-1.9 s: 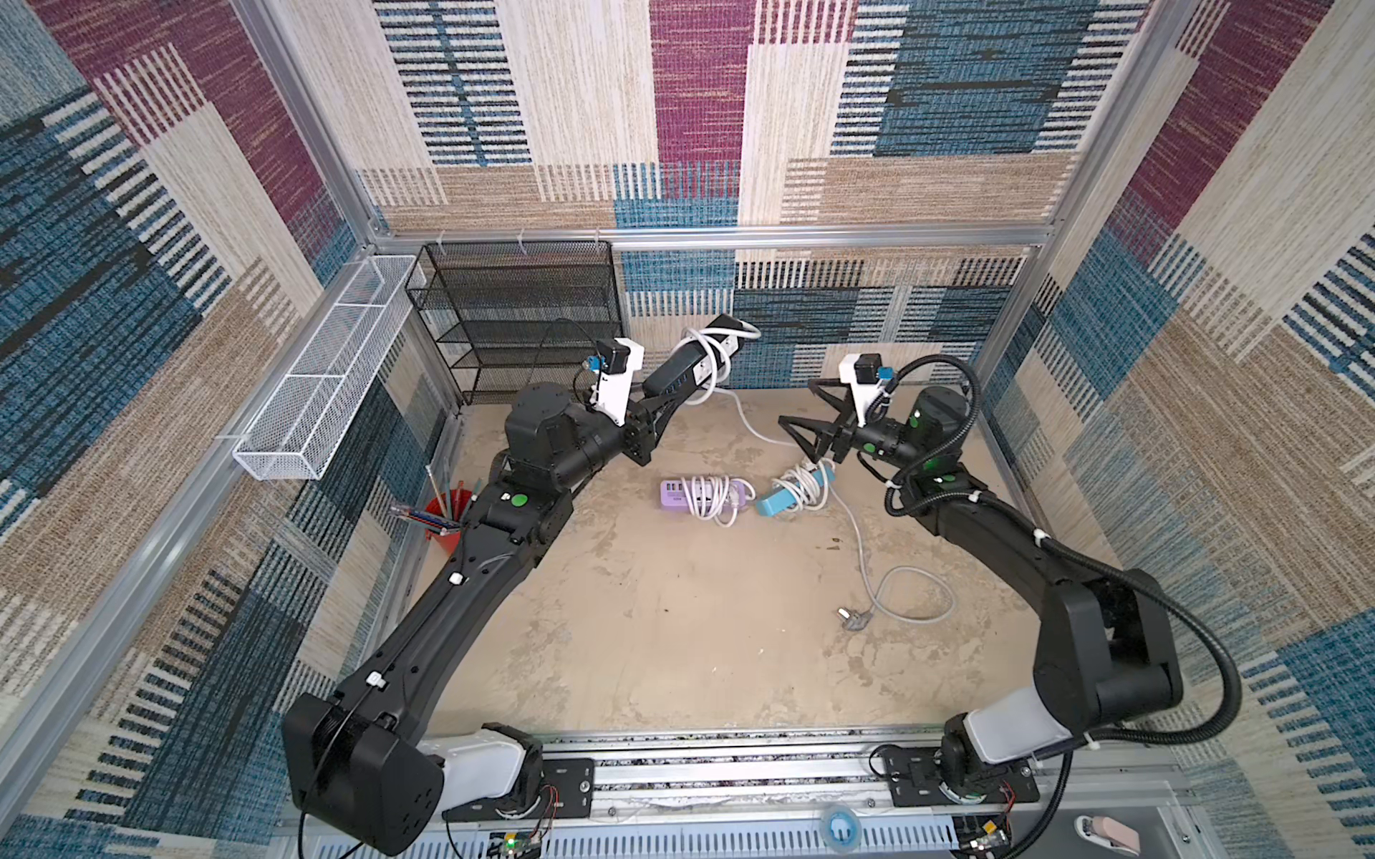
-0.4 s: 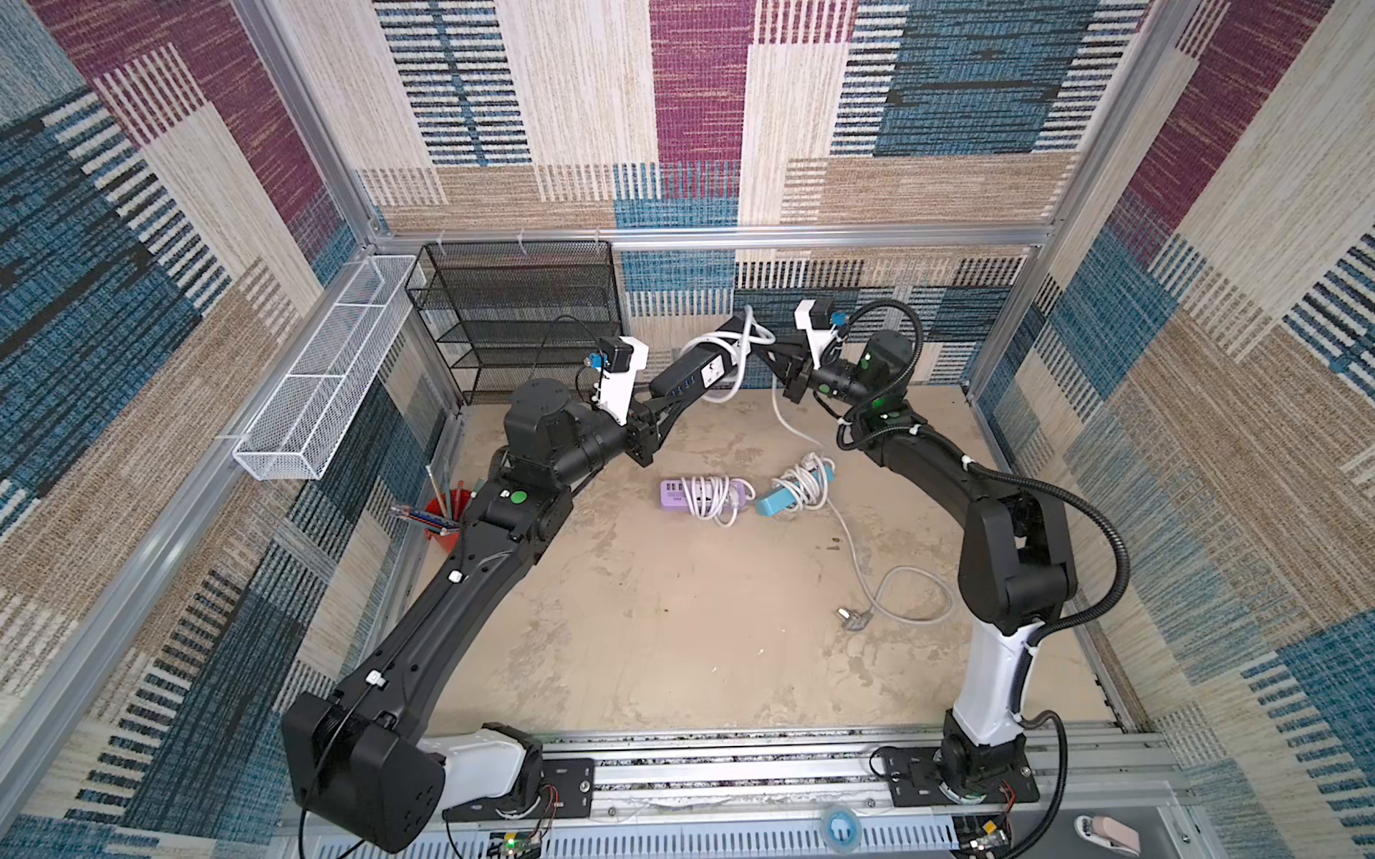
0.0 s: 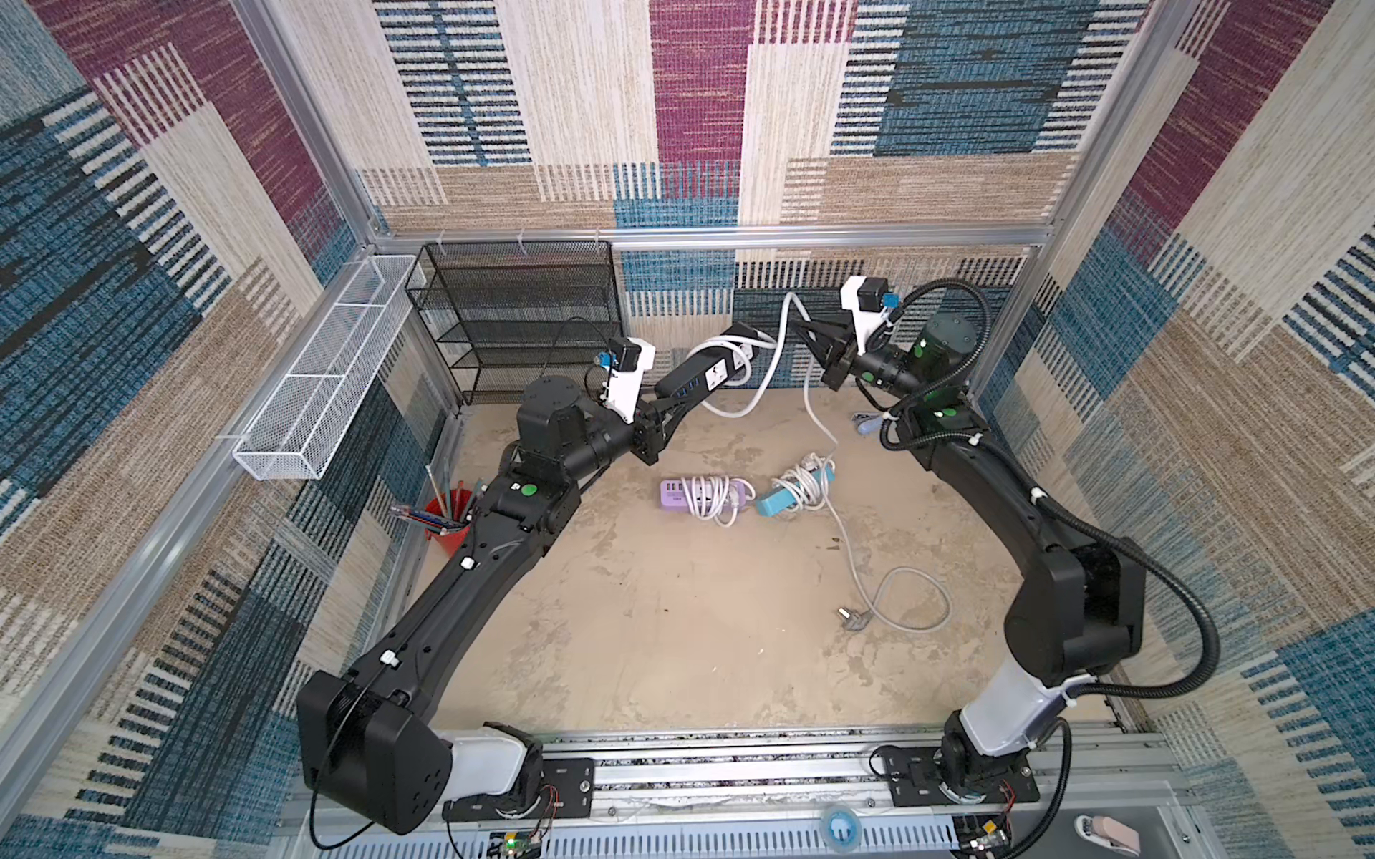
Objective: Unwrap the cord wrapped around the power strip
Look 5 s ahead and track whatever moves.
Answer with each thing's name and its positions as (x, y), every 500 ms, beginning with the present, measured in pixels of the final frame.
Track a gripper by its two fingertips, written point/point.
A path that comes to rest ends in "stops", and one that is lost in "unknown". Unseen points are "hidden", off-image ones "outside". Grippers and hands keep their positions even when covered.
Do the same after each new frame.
black power strip: (705, 372) (673, 359) (670, 354) (673, 352) (681, 356) (682, 356) (684, 356) (690, 353) (695, 351) (673, 346) (681, 344)
robot's left gripper: (675, 389)/(691, 399) (646, 380)/(664, 389) (640, 380)/(659, 389) (643, 377)/(661, 387) (652, 378)/(670, 388) (654, 379)/(672, 390) (655, 379)/(672, 390) (663, 379)/(679, 390) (665, 377)/(681, 387) (643, 373)/(661, 381) (651, 372)/(668, 381)
robot's right gripper: (790, 323)/(793, 320) (800, 429)/(802, 426) (789, 462)/(791, 461) (781, 476)/(802, 463) (741, 453)/(760, 406) (680, 427)/(694, 388) (683, 409)/(685, 406) (742, 329)/(744, 326) (800, 293)/(803, 290) (827, 381)/(830, 378) (760, 461)/(762, 459)

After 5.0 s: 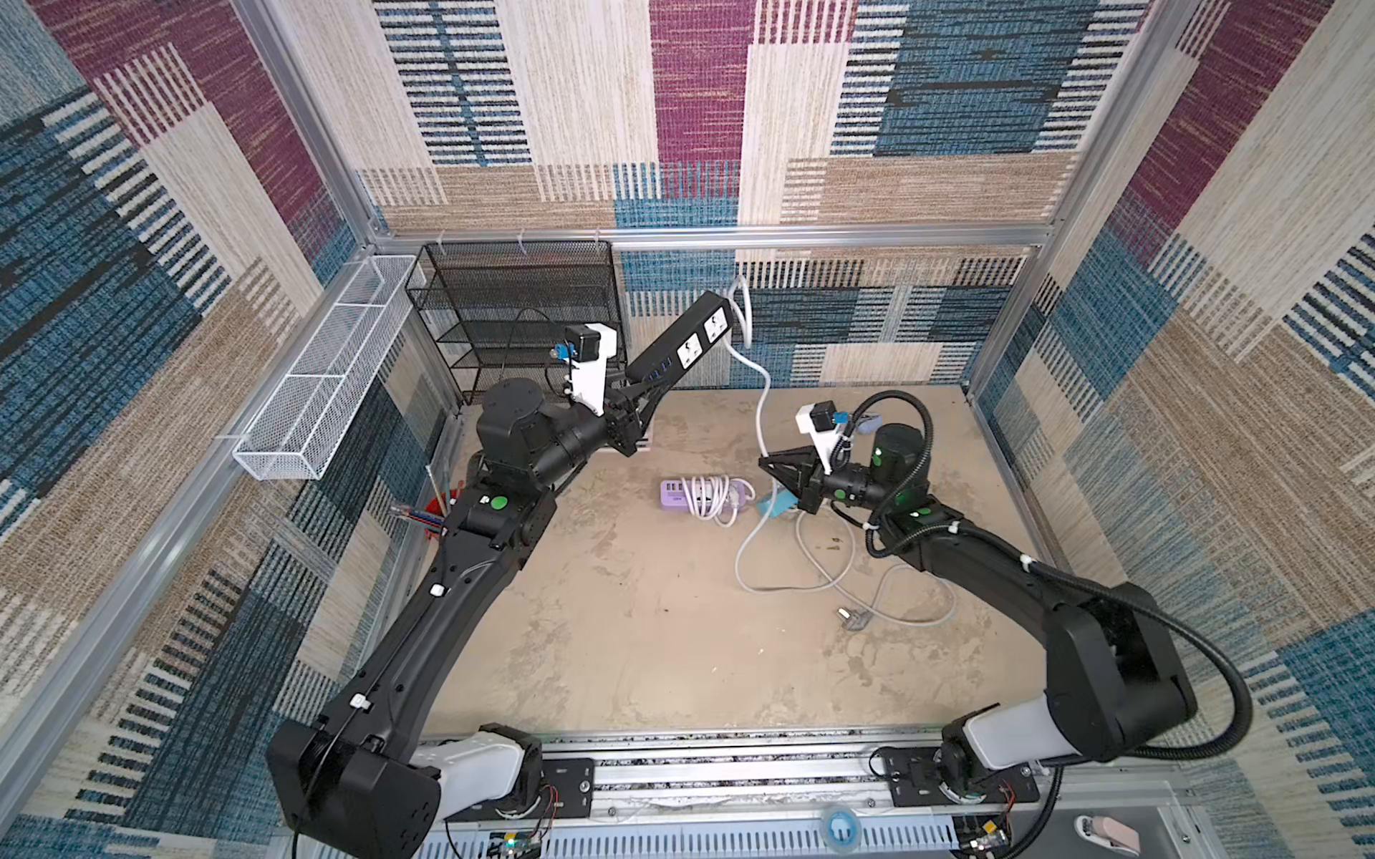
black power strip: (681, 344) (718, 356) (719, 366) (681, 357) (640, 349) (645, 360) (669, 373) (683, 371) (713, 378) (734, 390) (742, 395)
robot's left gripper: (651, 372)/(668, 381) (684, 382)/(699, 393) (701, 392)/(715, 401) (647, 380)/(667, 388) (604, 377)/(626, 384) (610, 385)/(632, 394) (634, 398)/(654, 408) (648, 391)/(668, 401) (678, 396)/(695, 407) (703, 403)/(718, 415) (708, 409)/(722, 421)
robot's right gripper: (760, 461)/(762, 459) (740, 394)/(742, 393) (814, 282)/(817, 280) (892, 306)/(896, 305) (909, 404)/(913, 404) (946, 482)/(950, 484) (942, 512)/(945, 514) (932, 503)/(963, 522) (885, 443)/(937, 449) (790, 445)/(840, 399) (759, 433)/(799, 375)

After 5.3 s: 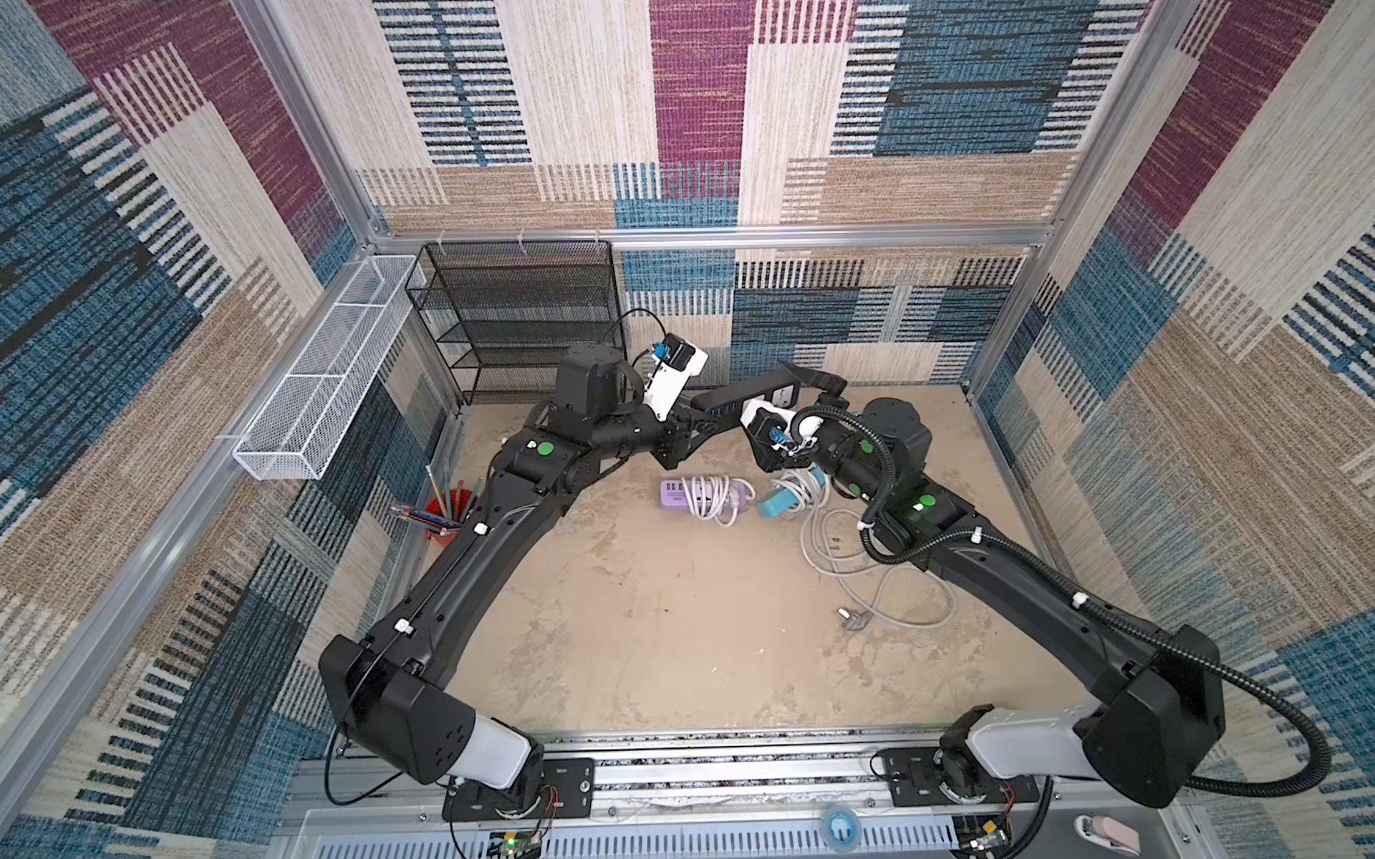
black power strip: (746, 395) (759, 396) (772, 397) (869, 393) (939, 423) (936, 456) (930, 467) stops
robot's left gripper: (711, 411)/(724, 423) (713, 405)/(726, 417) (688, 397)/(717, 419) (627, 375)/(685, 400) (620, 371)/(680, 396) (621, 372)/(680, 396) (621, 373)/(680, 397) (622, 369)/(681, 392) (629, 385)/(684, 399) (630, 491)/(671, 485) (647, 501)/(674, 489)
robot's right gripper: (744, 422)/(779, 363) (745, 416)/(757, 389) (749, 418)/(764, 388) (841, 384)/(868, 369) (937, 432)/(966, 433) (920, 472)/(946, 475) (915, 480)/(943, 482) (912, 462)/(963, 466) (859, 433)/(908, 429) (846, 427)/(892, 422) (844, 426)/(889, 420)

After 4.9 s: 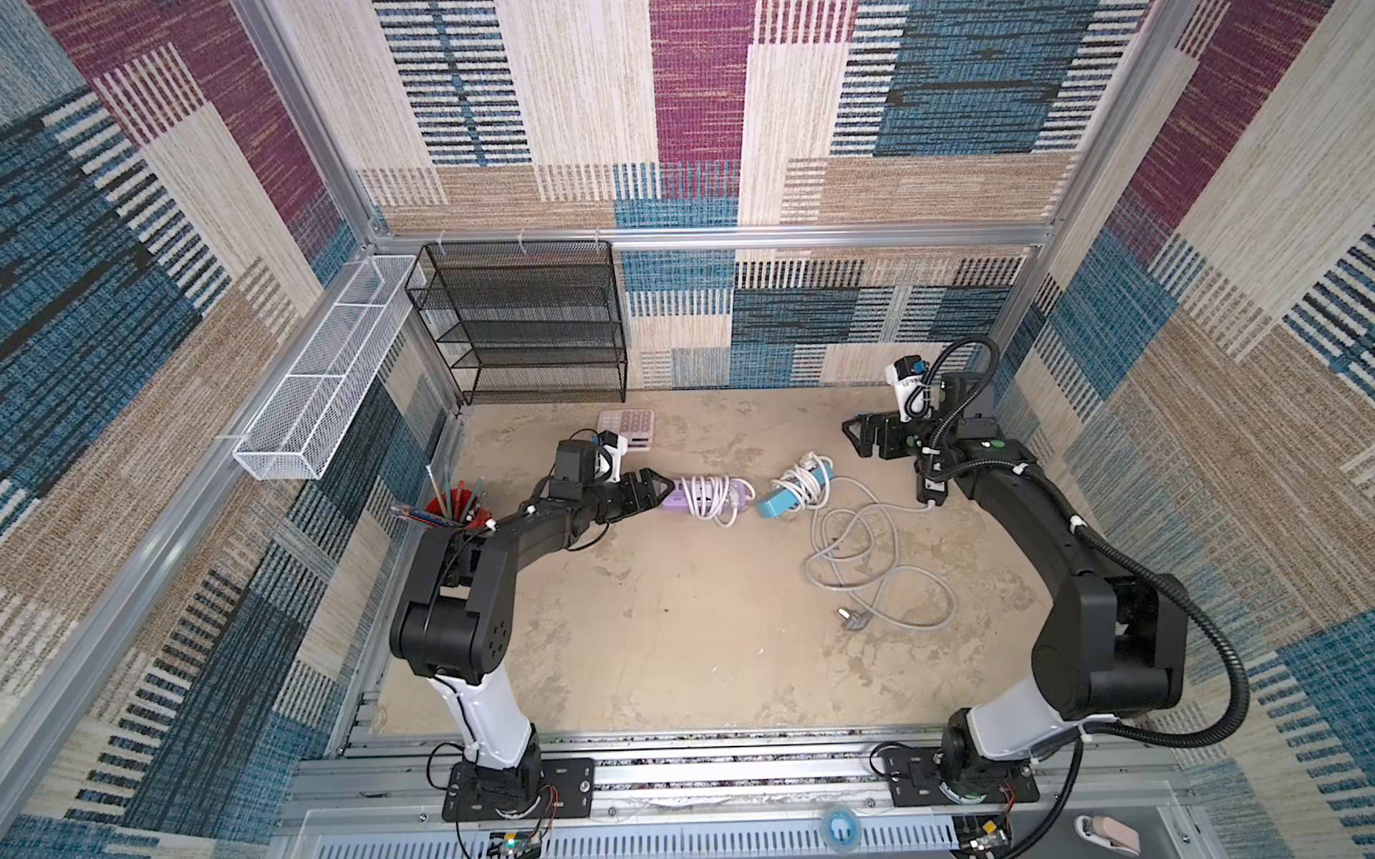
purple power strip: (705, 496) (705, 496) (705, 496) (709, 496) (713, 492) (702, 485) (683, 372) (671, 387) (666, 375) stops
robot's left gripper: (645, 498)/(673, 486) (652, 503)/(676, 491) (661, 504)/(683, 494) (673, 503)/(692, 494) (683, 498)/(693, 493) (678, 488)/(688, 485) (656, 378)/(670, 379) (638, 402)/(653, 407) (629, 391)/(645, 398) stops
robot's right gripper: (844, 426)/(889, 420) (844, 425)/(888, 418) (844, 424)/(888, 416) (844, 425)/(888, 417) (844, 425)/(888, 417) (841, 426)/(884, 417) (790, 430)/(827, 406) (709, 421)/(748, 378) (709, 402)/(739, 374) (704, 395)/(725, 376) (708, 388)/(714, 381)

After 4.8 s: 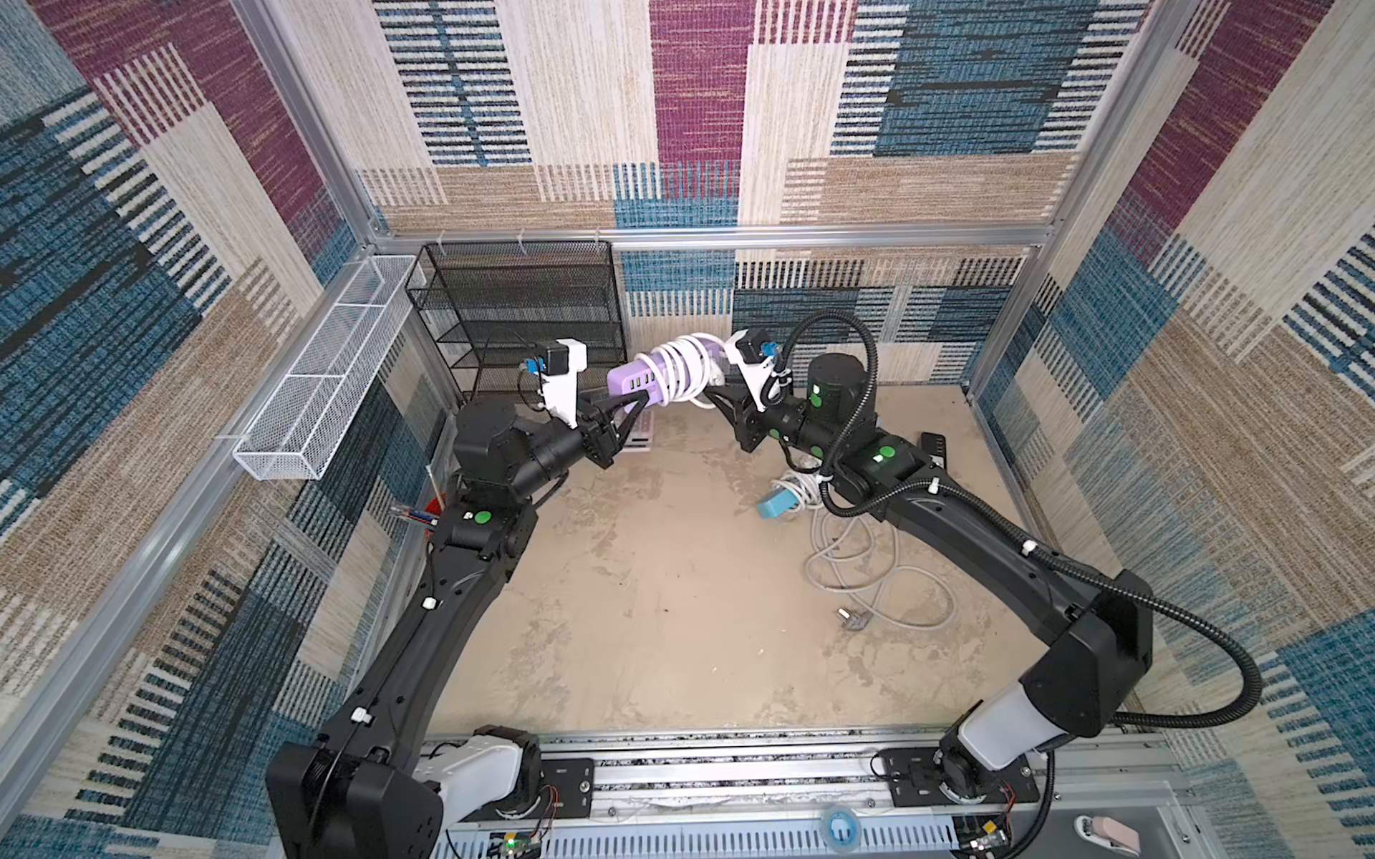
purple power strip: (666, 372) (666, 372) (666, 374) (661, 374) (659, 373) (656, 371) (665, 369) (687, 369) stops
robot's right gripper: (706, 388)/(714, 381) (703, 390)/(710, 384) (704, 390)/(712, 384) (740, 388)/(747, 383) (706, 425)/(711, 417) (697, 461)/(727, 411) (762, 432)/(793, 392) (757, 412)/(772, 371) (736, 393)/(742, 351) (726, 370)/(726, 366) (754, 306)/(755, 302)

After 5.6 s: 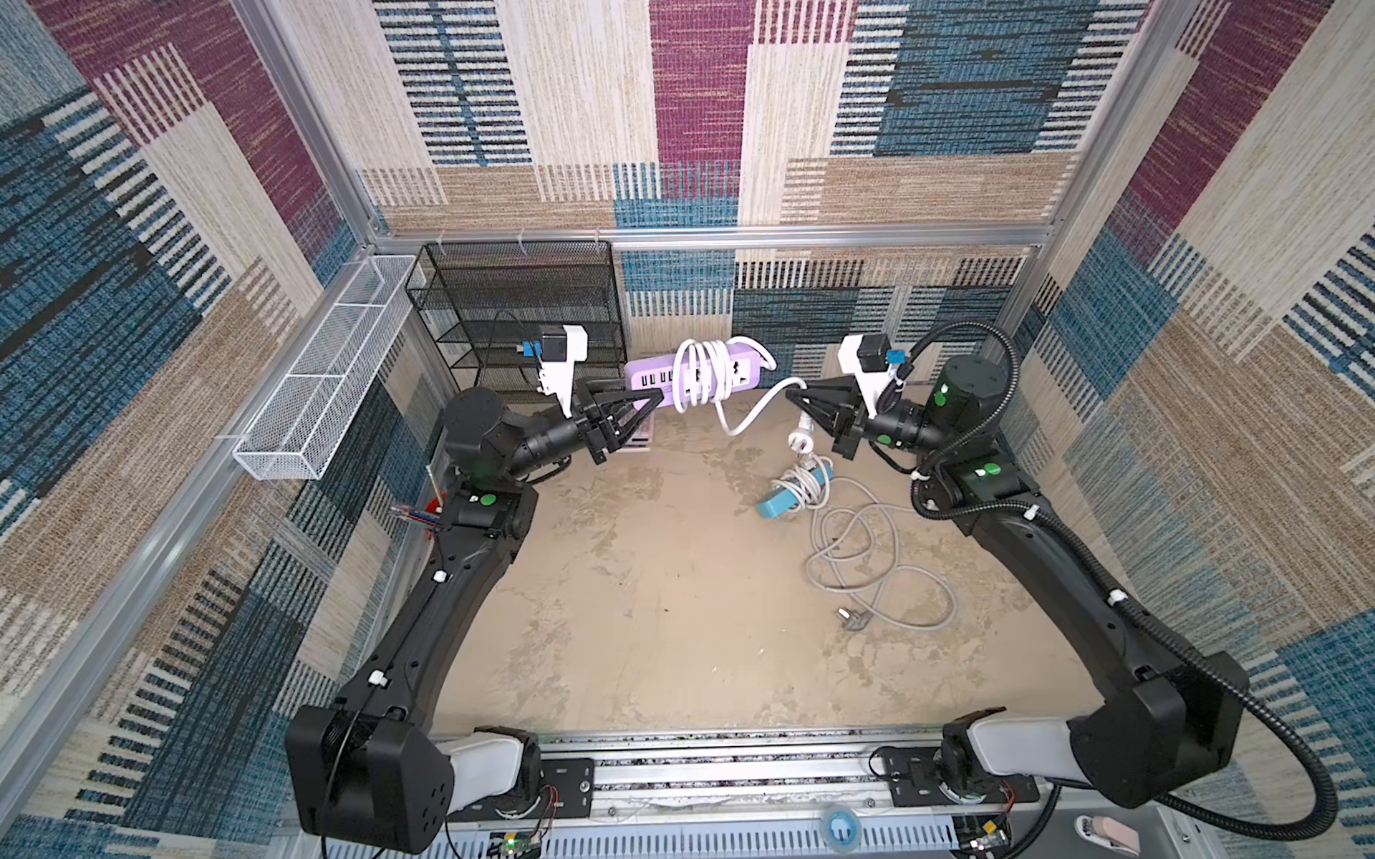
purple power strip: (694, 374) (701, 376) (708, 378) (717, 384) (737, 402) (683, 380) (619, 374) (601, 370) (583, 365) (597, 364) (631, 365)
robot's left gripper: (651, 382)/(659, 392) (648, 381)/(657, 391) (649, 378)/(657, 389) (675, 390)/(680, 403) (693, 402)/(698, 413) (645, 390)/(659, 397) (591, 392)/(610, 397) (574, 392)/(595, 397) (542, 387)/(564, 391) (568, 385)/(588, 390) (598, 382)/(613, 389)
robot's right gripper: (786, 393)/(788, 389) (728, 463)/(730, 460) (707, 457)/(709, 454) (732, 373)/(733, 371) (791, 236)/(794, 233) (833, 282)/(836, 280) (818, 440)/(822, 439) (801, 534)/(804, 534) (791, 543)/(794, 543) (767, 539)/(796, 538) (746, 461)/(784, 447)

